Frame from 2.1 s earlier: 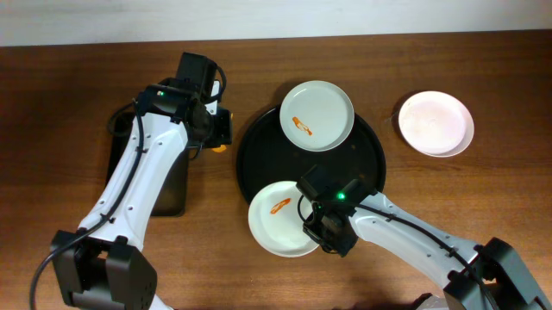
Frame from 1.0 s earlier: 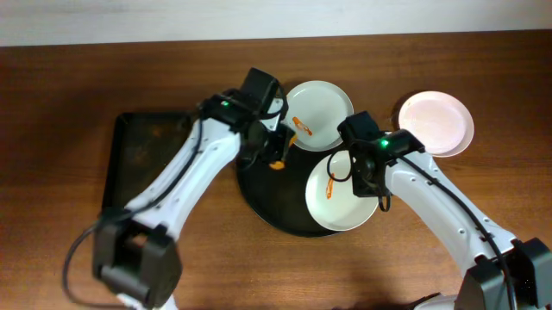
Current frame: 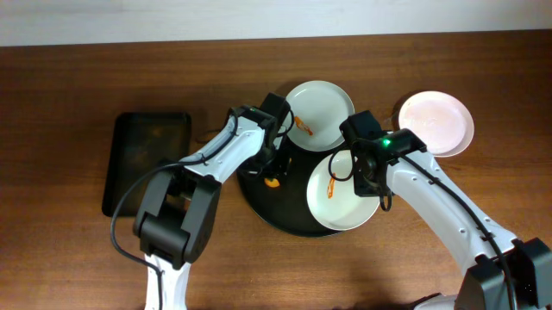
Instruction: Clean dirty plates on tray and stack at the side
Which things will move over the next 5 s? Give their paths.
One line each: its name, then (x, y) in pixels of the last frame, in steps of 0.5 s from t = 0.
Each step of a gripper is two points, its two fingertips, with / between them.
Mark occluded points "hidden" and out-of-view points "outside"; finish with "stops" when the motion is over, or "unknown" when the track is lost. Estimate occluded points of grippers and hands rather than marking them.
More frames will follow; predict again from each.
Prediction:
white plate: (343, 190) (343, 190) (340, 191) (334, 192) (334, 196) stops
orange and green sponge: (276, 171) (272, 174) (289, 172) (316, 169) (324, 184) (328, 193) (322, 182) (308, 167) (316, 171) (332, 183) (322, 177)
robot's left gripper: (275, 176)/(275, 176) (268, 180)/(268, 180) (281, 164)/(281, 164) (317, 176)/(317, 176) (326, 189)/(327, 189) (326, 200)/(326, 200) (318, 185)/(318, 185) (307, 175)/(307, 175) (322, 175)/(322, 175) (334, 187)/(334, 187) (317, 176)/(317, 177)
robot's right gripper: (382, 185)/(382, 185) (382, 185)/(382, 185) (373, 187)/(373, 187) (376, 195)/(376, 195) (372, 202)/(372, 202) stops

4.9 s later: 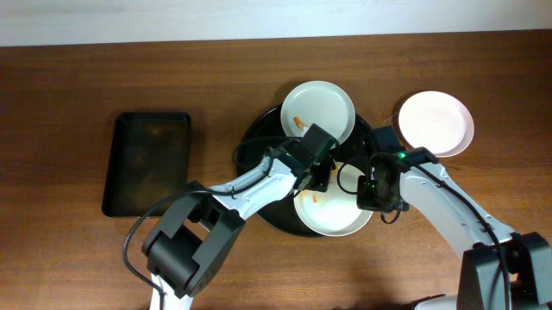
white plate: (334, 199) (334, 199) (334, 199) (334, 200) (338, 196) (347, 187) (357, 178) (355, 159) (348, 141) (348, 146) (340, 162)
orange and green sponge: (323, 177) (317, 178) (321, 181) (325, 183) (314, 174) (281, 147) (247, 121) (231, 120) (228, 131) (227, 133) (244, 151)
robot's left gripper: (317, 177)/(317, 177) (315, 180)/(315, 180) (321, 206)/(321, 206) (309, 184)/(309, 184) (333, 177)/(333, 177) (326, 175)/(326, 175) (270, 117)/(271, 117) (214, 133)/(214, 133) (227, 140)/(227, 140) (227, 141)/(228, 141) (235, 152)/(235, 152)
robot's right gripper: (373, 204)/(373, 204) (373, 205)/(373, 205) (373, 204)/(373, 204) (373, 205)/(373, 205) (373, 205)/(373, 205) (373, 205)/(373, 205) (383, 183)/(383, 183) (401, 153)/(401, 153) (367, 133)/(367, 132) (353, 134)/(353, 134) (362, 170)/(362, 170)

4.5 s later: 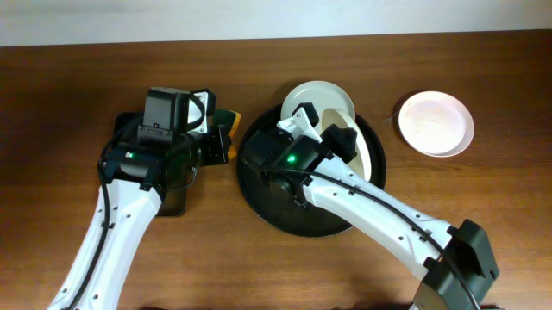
white plate: (348, 146) (340, 162) (332, 179) (330, 189) (333, 189) (333, 189) (333, 189) (327, 191) (331, 184) (336, 179) (336, 181)
orange and green sponge: (227, 133) (244, 151) (262, 169) (271, 180) (270, 180) (272, 177) (270, 176) (270, 176) (269, 173) (277, 169) (299, 169)
robot's left gripper: (227, 141)/(228, 141) (235, 152)/(235, 152) (273, 183)/(273, 183) (259, 182)/(288, 183) (262, 179)/(282, 181) (270, 174)/(271, 174) (263, 174)/(274, 175) (261, 175)/(275, 176) (265, 175)/(265, 175) (267, 171)/(267, 171) (324, 167)/(324, 167)
robot's right gripper: (353, 134)/(353, 134) (362, 170)/(362, 170) (364, 177)/(364, 177) (349, 178)/(377, 172) (349, 171)/(377, 168) (341, 192)/(372, 188) (346, 188)/(378, 183) (354, 192)/(364, 191) (364, 181)/(364, 181) (375, 171)/(375, 171) (370, 176)/(370, 176)

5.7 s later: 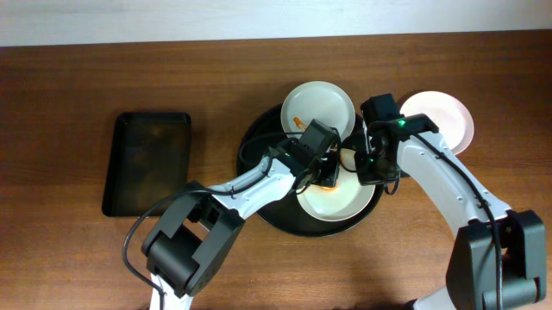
orange and green sponge: (332, 172) (316, 168) (316, 178) (321, 187) (317, 182) (314, 175) (311, 169) (312, 171) (315, 180) (317, 176) (317, 175)
robot's left gripper: (331, 172)/(331, 172) (310, 169)/(310, 169) (312, 176)/(312, 176) (320, 189)/(320, 189) (307, 177)/(307, 177) (305, 172)/(305, 172) (284, 133)/(284, 133) (310, 169)/(310, 169) (310, 176)/(310, 176) (313, 165)/(313, 165) (307, 164)/(307, 164)
robot's right gripper: (372, 177)/(372, 177) (371, 177)/(371, 177) (370, 178)/(371, 178) (370, 178)/(370, 178) (365, 177)/(365, 176) (349, 196)/(349, 196) (348, 198)/(348, 198) (350, 198)/(350, 198) stops

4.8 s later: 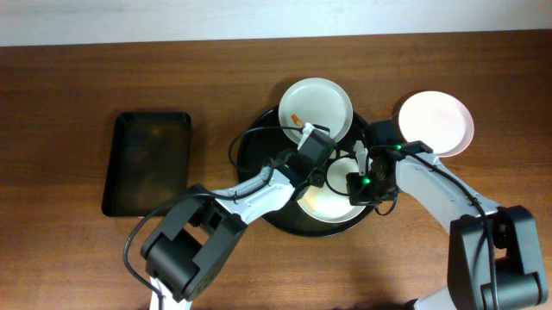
white plate: (333, 186) (333, 186) (333, 186) (332, 185) (332, 185) (341, 169) (358, 143) (356, 140) (354, 124) (372, 118) (415, 111)
orange and green sponge: (317, 173) (316, 178) (317, 174) (281, 146) (254, 148) (254, 157) (254, 162) (256, 163) (259, 164) stops
robot's left gripper: (311, 160)/(311, 160) (308, 171)/(308, 171) (310, 161)/(310, 161) (271, 127)/(273, 127) (244, 145)/(246, 145) (253, 160)/(254, 160) (253, 161)/(254, 161) (256, 164)/(256, 164) (259, 164)/(260, 164) stops
robot's right gripper: (354, 200)/(354, 200) (354, 199)/(354, 199) (352, 198)/(357, 198) (349, 175)/(376, 173) (358, 188)/(374, 186) (367, 187)/(367, 187) (397, 133)/(397, 133) (384, 122)/(384, 122) (382, 120)/(382, 120) (401, 118)/(401, 118) (474, 125)/(474, 125)

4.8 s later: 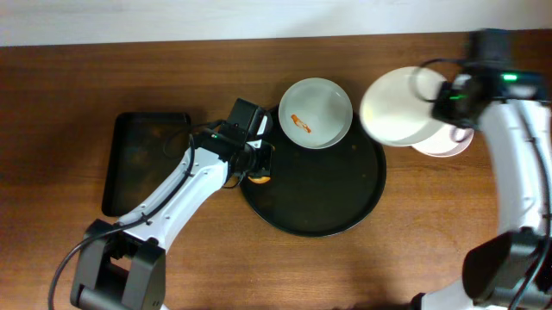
white plate: (405, 106) (430, 117) (433, 123) stops
pale grey plate with sauce streak: (316, 113) (316, 113) (316, 113) (316, 113) (316, 113) (314, 116) (323, 124) (353, 134) (329, 136) (320, 137) (320, 137)
orange and green sponge: (261, 164) (261, 164) (262, 163) (262, 161) (262, 161) (262, 161) (263, 162) (264, 164) (201, 161) (171, 165) (168, 167)
robot's left gripper: (262, 164)/(262, 164) (262, 164)/(262, 164) (262, 163)/(262, 163) (262, 161)/(262, 161) (262, 161)/(262, 161) (262, 161)/(262, 161) (262, 161)/(262, 161) (265, 166)/(265, 166) (192, 161)/(192, 161) (169, 169)/(169, 169) (168, 172)/(168, 172)
robot's right gripper: (450, 114)/(450, 114) (467, 138)/(468, 139) (459, 127)/(484, 144) (355, 86)/(383, 74) (337, 100)/(355, 89) (336, 106)/(343, 102) (355, 101)/(355, 101) (389, 126)/(389, 126) (362, 129)/(362, 129) (356, 127)/(356, 127) (356, 127)/(356, 127)

